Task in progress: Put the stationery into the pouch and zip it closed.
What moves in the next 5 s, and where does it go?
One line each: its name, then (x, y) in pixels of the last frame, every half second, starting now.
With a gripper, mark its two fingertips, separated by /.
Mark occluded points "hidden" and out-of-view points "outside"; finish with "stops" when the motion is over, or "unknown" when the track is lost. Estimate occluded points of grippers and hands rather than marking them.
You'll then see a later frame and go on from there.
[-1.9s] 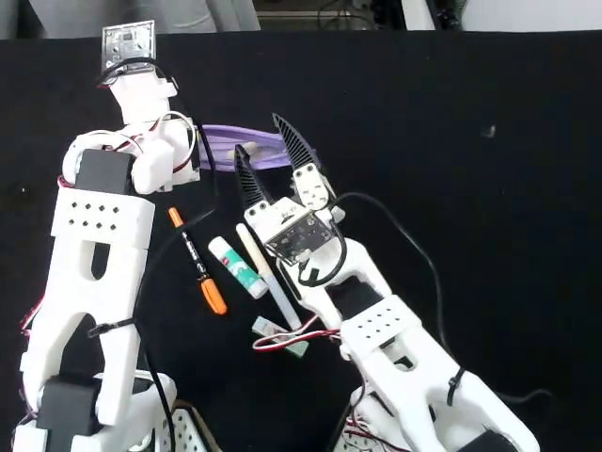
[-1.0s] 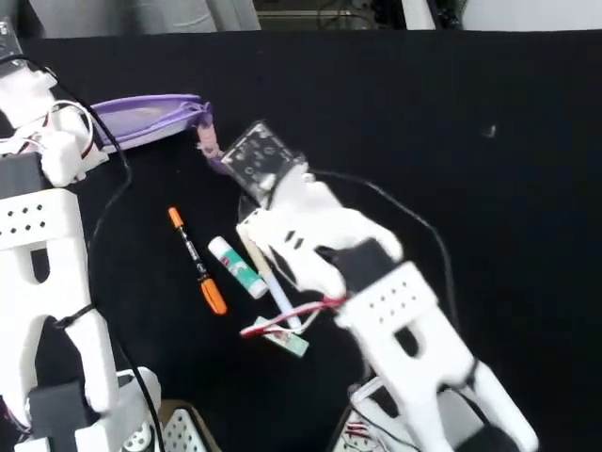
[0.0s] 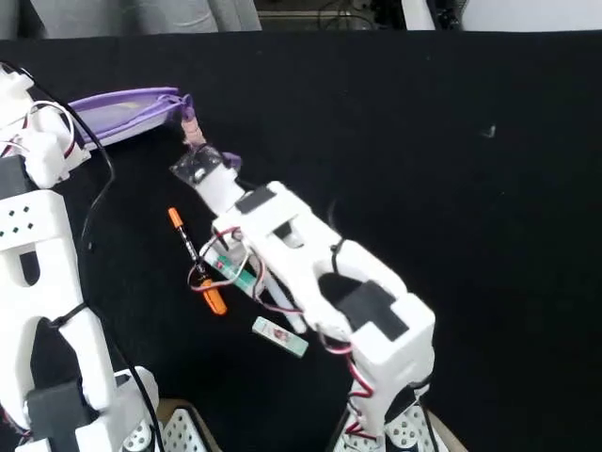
purple mesh zipper pouch: (127, 116) (171, 127) (215, 138) (244, 145) (251, 149) (258, 153) (258, 152) (257, 151) (251, 148) (221, 144) (123, 131)
beige and white pen: (271, 281) (286, 214) (302, 148) (306, 109) (292, 109) (278, 110) (277, 110) (266, 106) (260, 115) hidden hidden
left gripper: (66, 120)/(71, 116) (108, 123)/(114, 119) (151, 126)/(156, 123) (179, 130)/(185, 127) (187, 134)/(193, 131) (195, 137)/(200, 135) (195, 137)/(200, 135) (194, 137)/(200, 134) (188, 134)/(194, 131) (157, 130)/(163, 127) (77, 124)/(83, 121)
right gripper: (245, 249)/(256, 241) (264, 185)/(279, 177) (284, 121)/(302, 113) (291, 84)/(311, 75) (277, 88)/(300, 78) (263, 91)/(288, 81) (265, 92)/(290, 81) (254, 87)/(280, 77) (249, 97)/(277, 84) (249, 101)/(302, 68) (230, 144)/(279, 100)

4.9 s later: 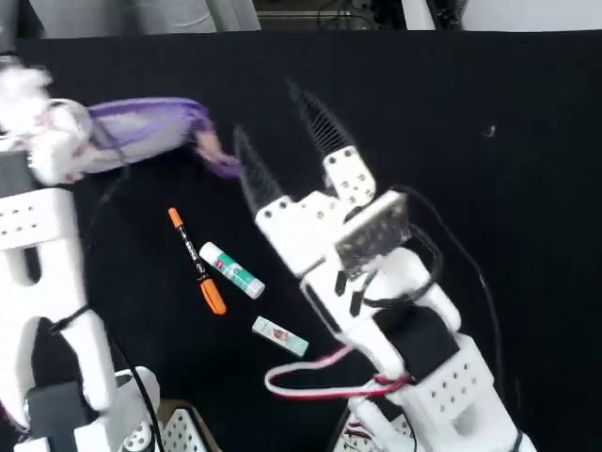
purple mesh zipper pouch: (141, 134) (49, 120) (43, 123) (43, 123) (43, 123) (42, 123) (45, 123) (53, 121) (53, 121) (53, 122) (58, 124)
orange and black marker: (198, 261) (198, 261) hidden (198, 261) (198, 261) (201, 260) (212, 250) (220, 241) (222, 236) (222, 236) (224, 231)
green and white glue stick: (232, 270) (232, 270) hidden hidden hidden hidden hidden hidden (252, 255) stops
right gripper: (236, 126)/(288, 80) (204, 215)/(242, 178) (173, 252)/(204, 222) (181, 254)/(208, 229) (181, 250)/(206, 229) (184, 244)/(209, 227) (200, 234)/(220, 222) (215, 220)/(230, 213) (221, 209)/(233, 208) (223, 207)/(234, 208) (226, 200)/(237, 201)

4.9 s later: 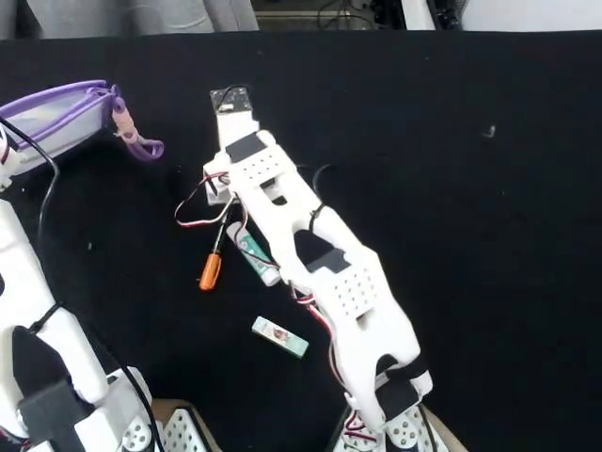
purple mesh zipper pouch: (55, 124) (73, 122) (136, 111) (190, 128) (216, 154) (229, 160) (227, 164) (222, 167) (217, 161) (213, 162) (211, 162)
orange and black marker: (221, 234) (236, 215) (282, 157) (305, 98) (292, 74) (266, 70) (244, 71) (225, 94) (205, 109) (204, 126) (204, 144)
left gripper: outside (15, 116)/(21, 111) (68, 104)/(74, 100) (124, 111)/(130, 108) (153, 130)/(158, 127) (165, 135)/(170, 132) (165, 135)/(171, 132) (161, 134)/(167, 131) (153, 132)/(159, 129) (149, 131)/(155, 128) (147, 131)/(152, 128)
right gripper: (224, 205)/(235, 206) (233, 180)/(244, 180) (280, 115)/(291, 115) (307, 46)/(324, 44) (295, 14)/(318, 10) (268, 9)/(290, 7) (241, 11)/(263, 9) (213, 41)/(235, 34) (185, 73)/(207, 59) (185, 99)/(208, 82) (186, 126)/(208, 108)

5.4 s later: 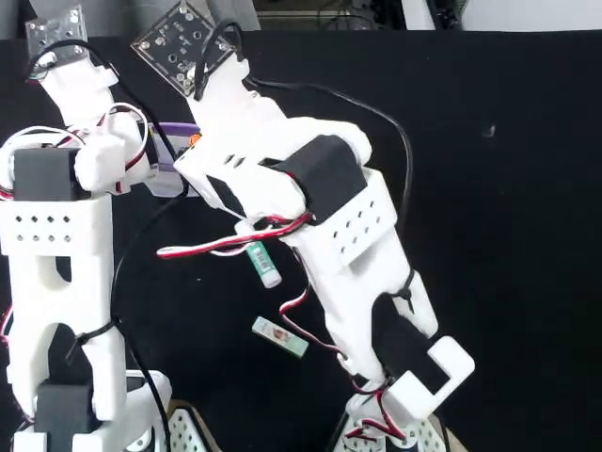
purple mesh zipper pouch: (211, 162) (211, 162) (147, 137) (109, 130) (97, 129) (97, 130) (98, 135) (178, 143) (216, 158) (227, 165) (229, 167)
green and white glue stick: (258, 253) (258, 253) (258, 253) (258, 253) hidden (258, 253) (267, 246) (299, 157) (282, 100) (253, 95) (226, 116)
left gripper: (147, 131)/(152, 128) (147, 131)/(152, 128) (80, 120)/(86, 116) (41, 118)/(47, 114) (28, 118)/(34, 114) (28, 118)/(34, 114) (30, 120)/(36, 116) (109, 122)/(116, 118) (152, 131)/(158, 127) (166, 135)/(171, 133) (169, 137)/(175, 134)
right gripper: (190, 151)/(207, 137) (186, 151)/(230, 122) (199, 143)/(250, 111) (215, 195)/(255, 167) (231, 240)/(262, 218) (243, 256)/(267, 242) (253, 241)/(274, 233) (283, 155)/(309, 146) (261, 96)/(296, 81) (231, 91)/(269, 73) (206, 113)/(242, 95)

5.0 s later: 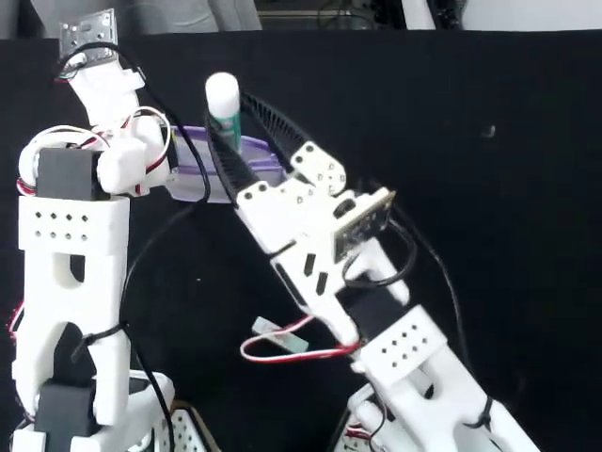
purple mesh zipper pouch: (229, 167) (229, 166) (222, 164) (206, 160) (181, 152) (156, 144) (150, 141) (149, 140) (149, 140) (149, 140) (197, 158)
green and white glue stick: (226, 116) (220, 137) (210, 146) (195, 152) (171, 146) (148, 141) (142, 139) (141, 137) (141, 137) (141, 137) (188, 153)
pale green eraser: (280, 336) (280, 336) (280, 336) (280, 336) (280, 336) (280, 336) hidden hidden hidden hidden (265, 119)
left gripper: (169, 137)/(175, 134) (169, 137)/(174, 134) (162, 136)/(167, 133) (145, 133)/(151, 130) (120, 128)/(125, 124) (94, 122)/(100, 119) (87, 121)/(93, 117) (85, 121)/(90, 117) (85, 121)/(90, 117) (85, 121)/(90, 117) (133, 128)/(138, 124)
right gripper: (206, 113)/(242, 95) (203, 139)/(231, 118) (202, 145)/(237, 116) (215, 176)/(254, 141) (236, 241)/(267, 210) (258, 305)/(280, 278) (266, 330)/(283, 305) (270, 344)/(283, 322) (266, 318)/(277, 303) (269, 218)/(288, 204) (244, 106)/(270, 88)

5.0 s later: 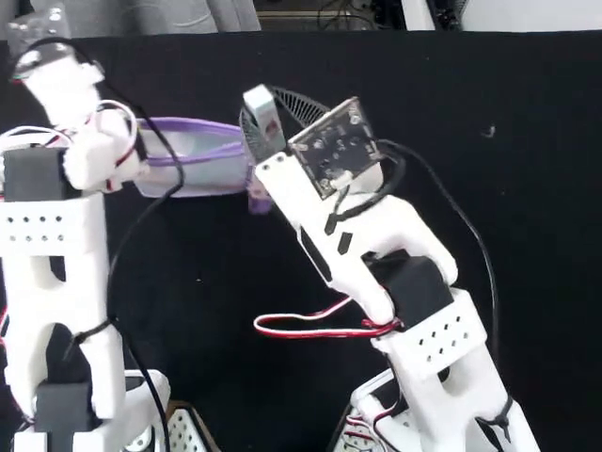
purple mesh zipper pouch: (197, 158) (218, 167) (216, 169) (215, 169) (201, 161) (201, 161) (201, 161) (201, 162) (198, 153) (181, 175) (182, 146)
orange and black marker: hidden hidden hidden hidden hidden hidden hidden hidden (191, 186) hidden (181, 176)
green and white glue stick: (188, 153) (209, 163) (207, 169) (207, 169) (198, 167) (198, 167) (198, 169) (198, 170) (198, 170) (186, 173) (190, 166)
pale green eraser: (265, 119) (236, 111) (217, 154) hidden hidden hidden hidden hidden (213, 161) (196, 167) (200, 149)
left gripper: (133, 128)/(138, 124) (157, 135)/(163, 132) (160, 137)/(166, 135) (160, 137)/(166, 135) (139, 130)/(145, 127) (139, 130)/(145, 127) (140, 130)/(147, 126) (140, 129)/(150, 126) (141, 109)/(160, 111) (122, 70)/(117, 55) (141, 124)/(148, 101)
right gripper: (244, 106)/(270, 88) (214, 107)/(248, 89) (198, 150)/(222, 131) (204, 154)/(259, 110) (237, 196)/(293, 147) (255, 203)/(305, 159) (256, 192)/(294, 158) (256, 180)/(283, 158) (257, 158)/(277, 143) (247, 137)/(269, 121) (227, 80)/(246, 65)

